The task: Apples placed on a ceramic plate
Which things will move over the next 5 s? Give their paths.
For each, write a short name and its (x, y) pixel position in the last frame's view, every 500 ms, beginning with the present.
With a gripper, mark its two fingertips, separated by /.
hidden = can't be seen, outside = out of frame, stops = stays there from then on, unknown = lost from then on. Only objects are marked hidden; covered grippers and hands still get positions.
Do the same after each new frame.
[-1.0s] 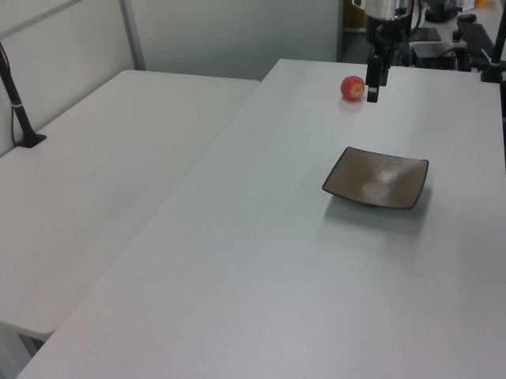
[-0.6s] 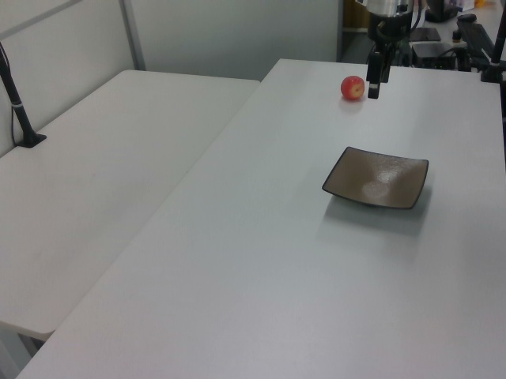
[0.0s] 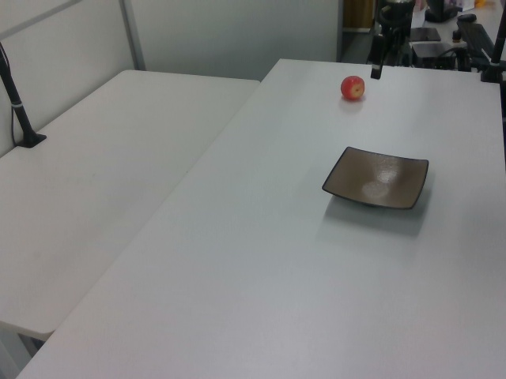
gripper: (390, 66)/(376, 78) (401, 48)/(378, 55) (398, 52)/(369, 51) (387, 57)/(361, 54) (383, 66)/(357, 64) (377, 72)/(352, 70) (370, 76)/(345, 75) (365, 84)/(340, 83) (364, 83)/(340, 83) (363, 87)/(342, 87) (361, 85)/(343, 85)

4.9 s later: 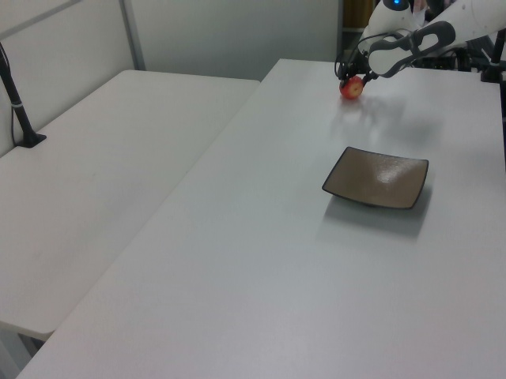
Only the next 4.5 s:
red apple: (351, 88) (340, 71) (329, 78) (326, 101) (337, 140) (368, 180) (371, 178) (374, 180) (371, 177) (369, 177)
gripper: (361, 86)/(343, 86) (352, 69)/(334, 68) (338, 77)/(320, 77) (334, 96)/(315, 100) (342, 130)/(324, 140) (355, 146)/(333, 162) (355, 146)/(333, 162) (372, 132)/(352, 151) (393, 111)/(384, 133) (391, 99)/(382, 115)

